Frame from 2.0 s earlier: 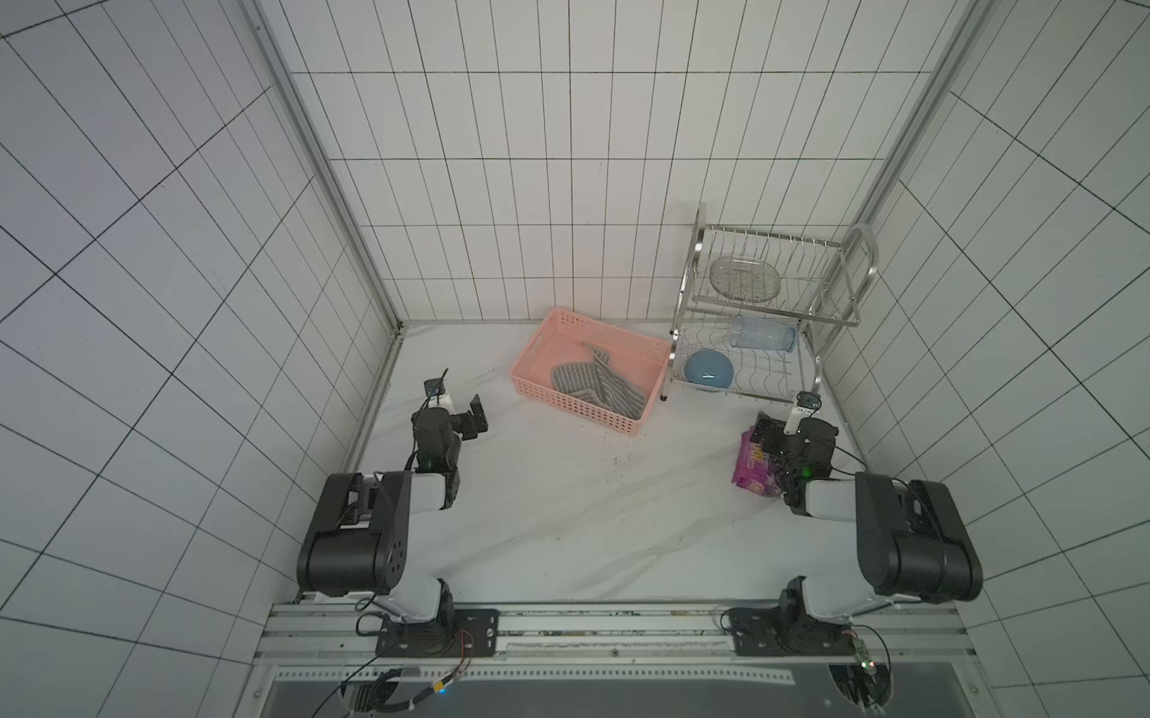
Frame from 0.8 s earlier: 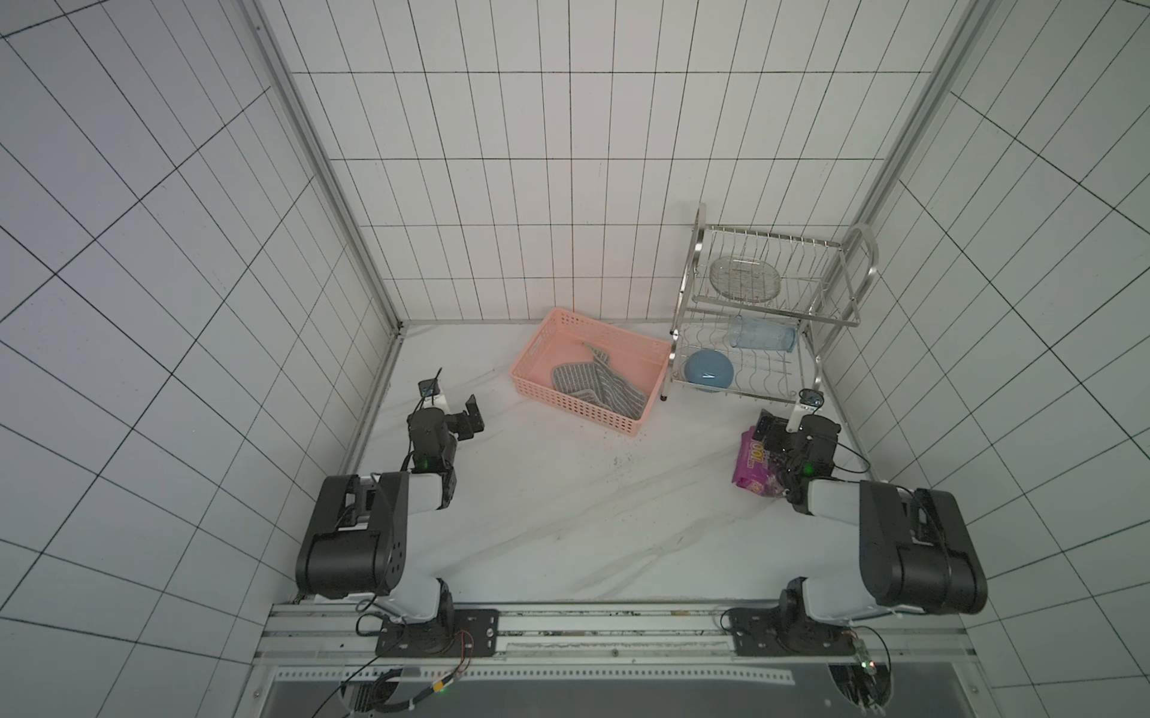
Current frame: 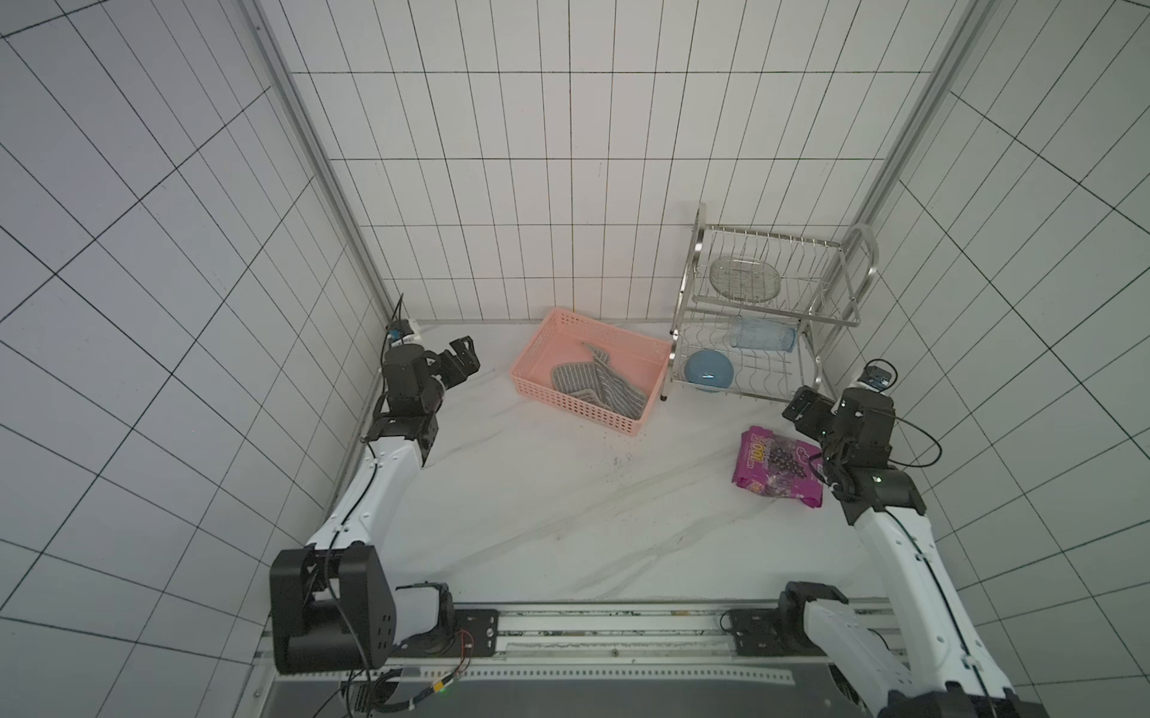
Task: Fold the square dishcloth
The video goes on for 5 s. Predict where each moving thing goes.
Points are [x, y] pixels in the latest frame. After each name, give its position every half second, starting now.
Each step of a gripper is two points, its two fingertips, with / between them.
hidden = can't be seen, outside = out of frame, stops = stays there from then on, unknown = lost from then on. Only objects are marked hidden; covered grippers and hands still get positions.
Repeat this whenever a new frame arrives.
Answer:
grey striped dishcloth: [598, 384] [598, 384] [598, 384] [598, 384] [599, 369] [605, 358] [618, 378] [649, 419] [596, 486] [584, 495] [577, 494]
robot's left gripper: [433, 359]/[470, 340] [541, 339]/[577, 326] [572, 348]/[601, 334] [589, 352]/[603, 341] [597, 334]/[597, 334] [608, 255]/[609, 254] [625, 275]/[626, 274] [682, 343]/[683, 343] [559, 430]/[559, 430] [523, 470]/[524, 469] [504, 485]/[507, 481]
robot's right gripper: [799, 391]/[847, 416] [774, 410]/[823, 430] [766, 413]/[815, 432] [764, 410]/[812, 428] [763, 409]/[813, 427] [732, 396]/[775, 405] [725, 397]/[768, 406] [762, 405]/[814, 419] [737, 436]/[785, 446] [663, 488]/[693, 485] [607, 499]/[627, 495]

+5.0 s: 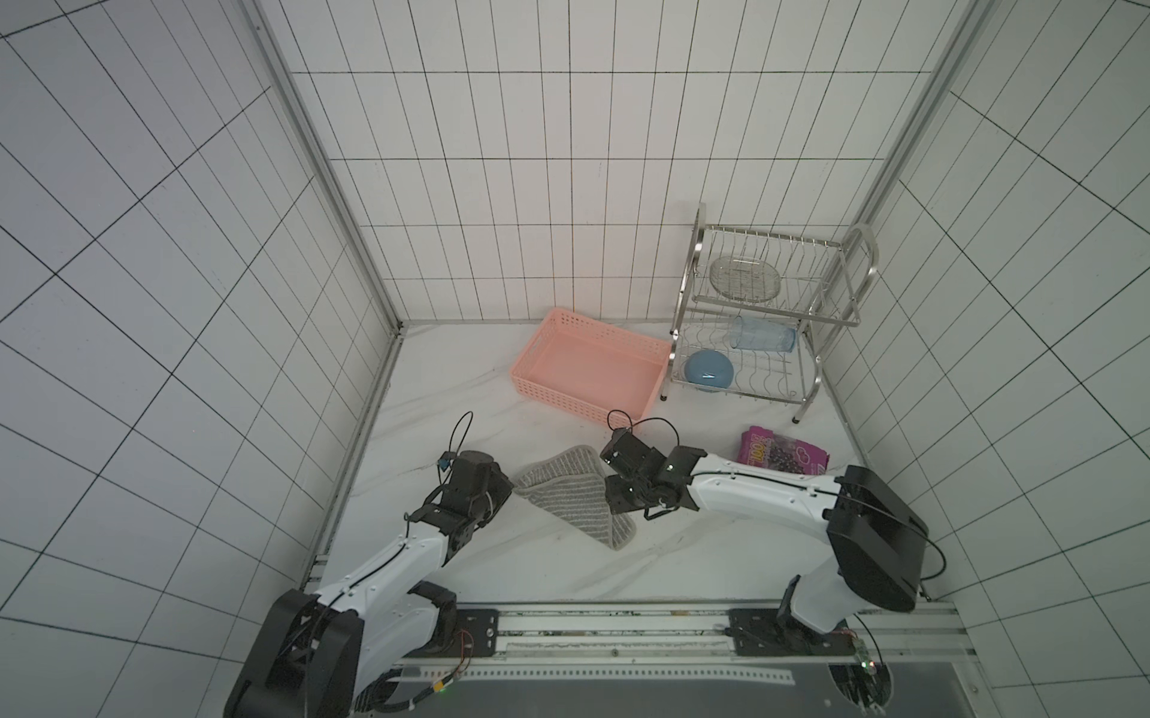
robot's left gripper: [504, 485]/[507, 481] [502, 488]/[503, 487] [506, 492]/[507, 491] [523, 515]/[524, 513] [513, 514]/[521, 500] [520, 522]/[524, 516] stops
robot's right gripper: [607, 499]/[627, 495] [597, 525]/[616, 520] [632, 521]/[639, 519] [641, 500]/[661, 494] [596, 474]/[620, 468] [587, 477]/[611, 470] [598, 478]/[600, 478] [592, 472]/[607, 467] [590, 475]/[615, 467] [594, 473]/[612, 468] [601, 470]/[624, 464]

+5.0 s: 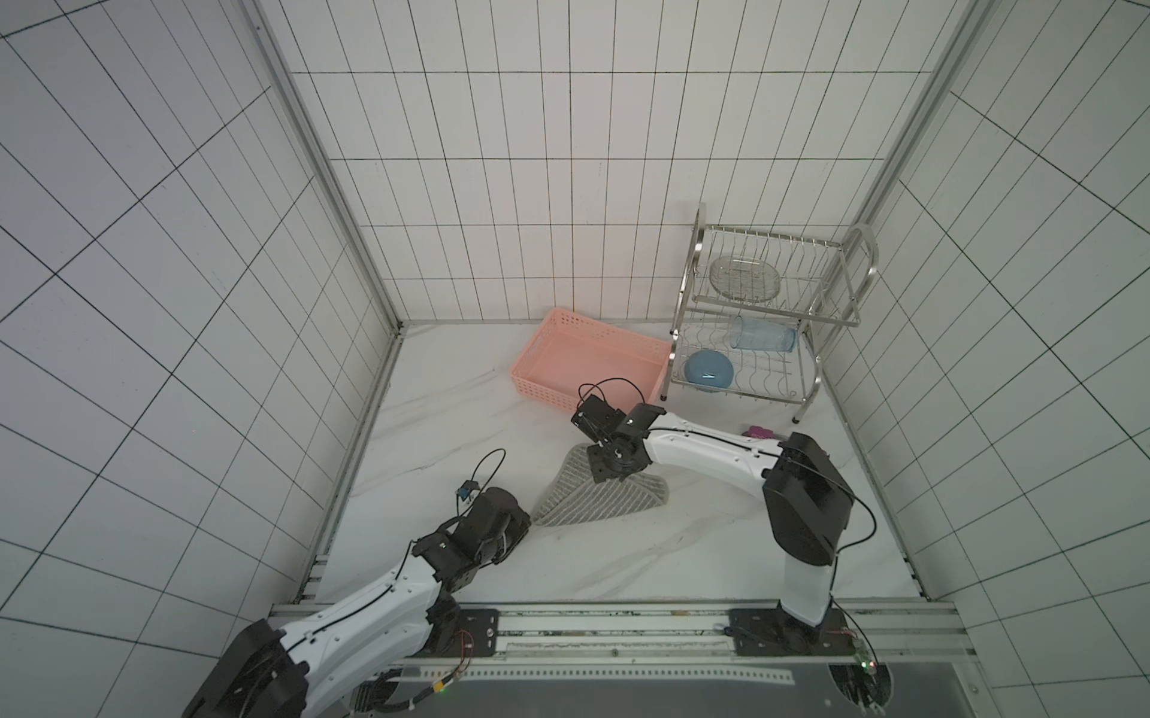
robot's left gripper: [526, 518]/[527, 517] [524, 519]/[524, 518] [523, 519]/[524, 518] [523, 518]/[524, 517] [522, 516]/[523, 515] [526, 498]/[529, 495] [522, 472]/[555, 453] [608, 460]/[630, 463] [624, 465]/[642, 470] [622, 468]/[640, 474] [625, 478]/[632, 480]
robot's right gripper: [599, 469]/[622, 463] [626, 487]/[648, 485] [624, 489]/[638, 488] [628, 492]/[647, 491] [636, 499]/[647, 498] [645, 490]/[646, 490] [645, 505]/[645, 505] [660, 515]/[661, 515] stops

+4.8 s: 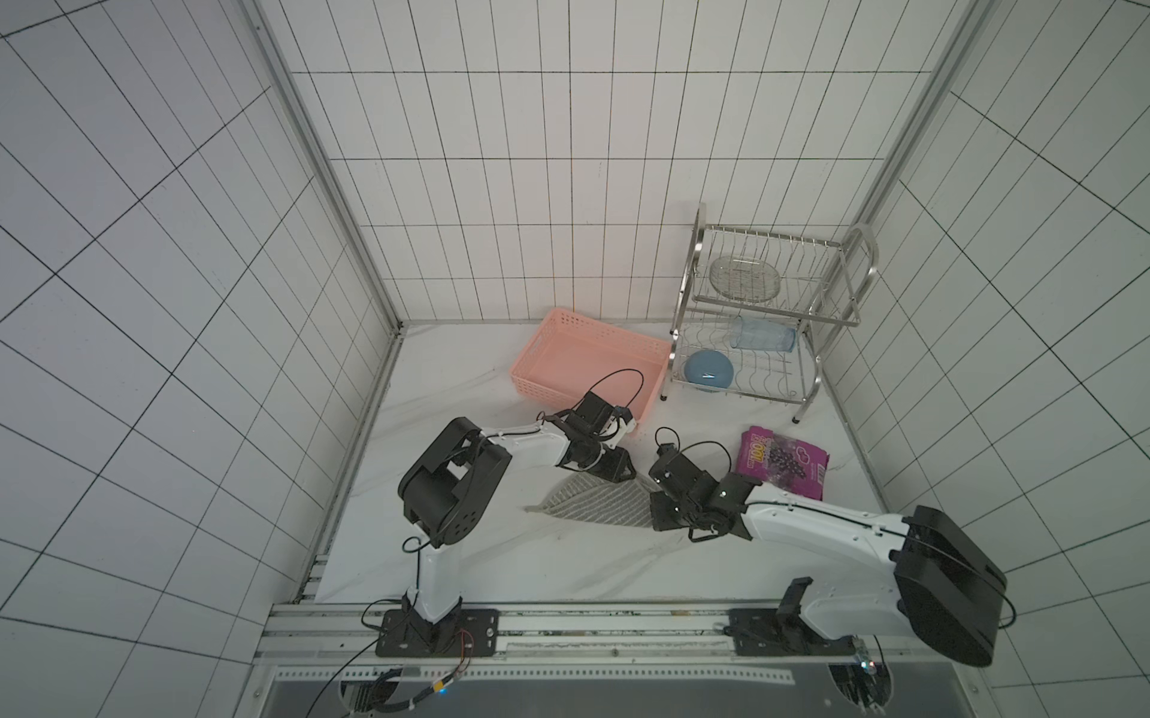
grey striped dishcloth: [600, 495] [602, 499] [613, 500] [622, 501] [619, 498] [615, 495] [611, 491] [593, 490] [580, 490] stops
robot's left gripper: [626, 473]/[635, 477] [630, 478]/[631, 479] [632, 485]/[632, 486] [626, 509]/[627, 509] [624, 509]/[624, 509] [610, 505]/[611, 505] [584, 497]/[584, 498] [552, 500]/[553, 500] [540, 495]/[541, 495] stops
robot's right gripper: [658, 510]/[658, 510] [657, 511]/[660, 511] [676, 490]/[695, 491] [680, 498]/[701, 502] [668, 507]/[685, 509] [688, 508]/[689, 508] [691, 492]/[692, 492] [658, 464]/[663, 464] [631, 458]/[650, 455] [634, 484]/[656, 474] [617, 488]/[635, 477]

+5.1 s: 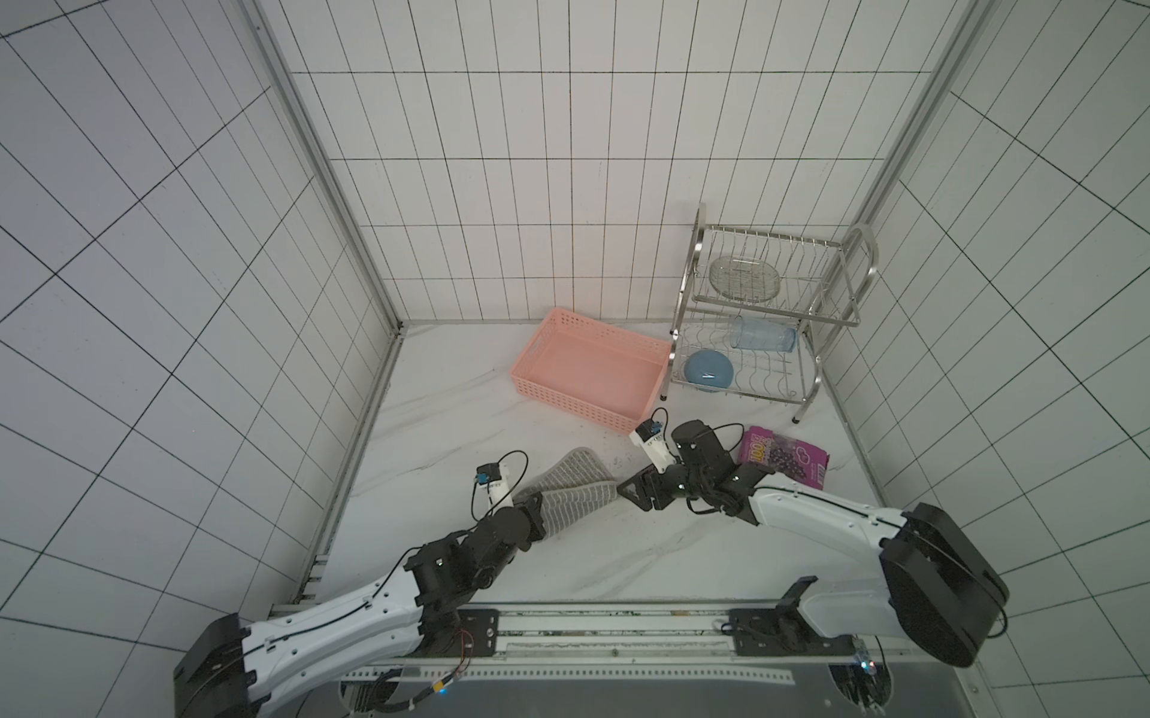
robot's left gripper: [538, 496]/[539, 496] [538, 496]/[539, 496] [542, 495]/[543, 494] [554, 492]/[555, 492] [534, 484]/[535, 483] [525, 475]/[526, 475] [525, 476]/[526, 476] [514, 474]/[515, 474] [509, 482]/[510, 481] [507, 488]/[507, 487] [499, 487]/[505, 482]
robot's right gripper: [618, 490]/[635, 478] [619, 494]/[629, 488] [639, 480]/[641, 479] [656, 492]/[658, 491] [632, 477]/[635, 476] [623, 467]/[627, 466] [616, 465]/[622, 463] [613, 461]/[617, 460] [608, 464]/[614, 461] [597, 469]/[609, 465] [589, 487]/[599, 485]

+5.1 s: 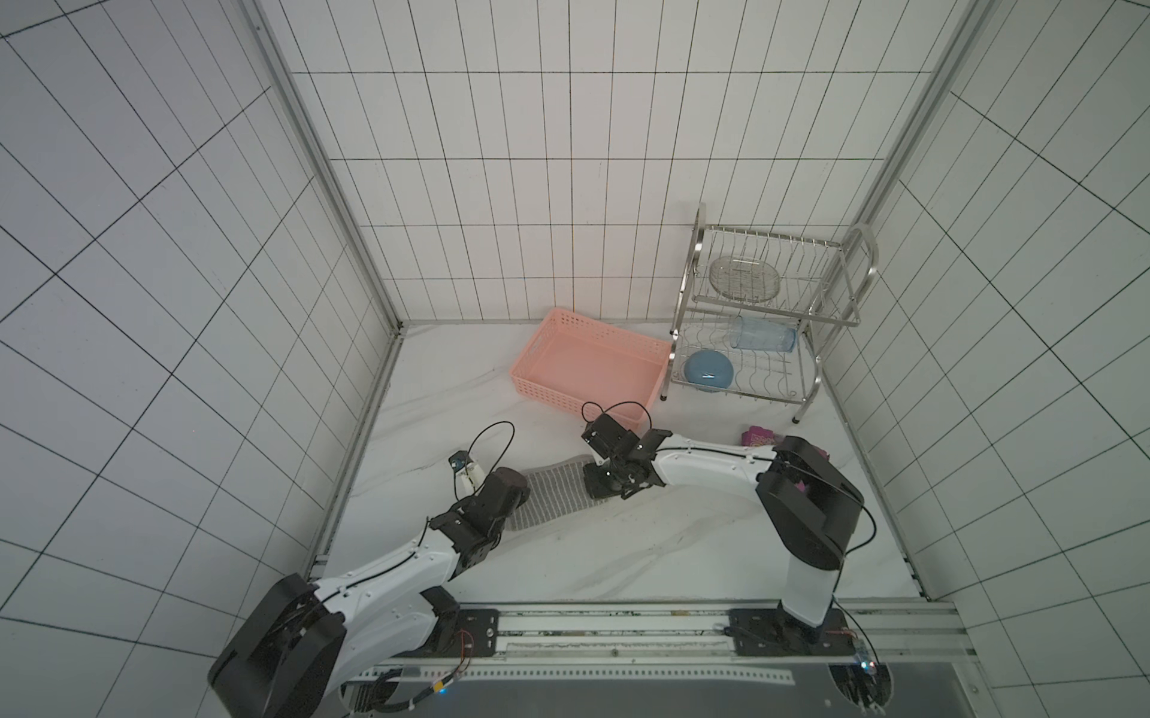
grey striped dishcloth: [557, 492] [556, 492] [555, 492] [554, 492] [550, 492] [548, 490] [548, 482] [548, 481] [553, 482] [572, 486] [590, 490]
robot's left gripper: [496, 486]/[504, 480] [504, 484]/[512, 478] [516, 502]/[521, 497] [517, 502]/[522, 497] [515, 503]/[520, 498] [515, 504]/[518, 500] [515, 502]/[518, 499] [512, 492]/[517, 487] [516, 510]/[521, 506] [523, 506]/[528, 501] [550, 491]/[557, 487]
robot's right gripper: [587, 490]/[597, 487] [586, 491]/[594, 489] [588, 489]/[595, 488] [579, 489]/[586, 488] [536, 509]/[542, 509] [539, 517]/[544, 518] [563, 499]/[567, 501] [556, 484]/[560, 486] [570, 470]/[572, 472] [597, 481]/[599, 483] [628, 482]/[636, 485]

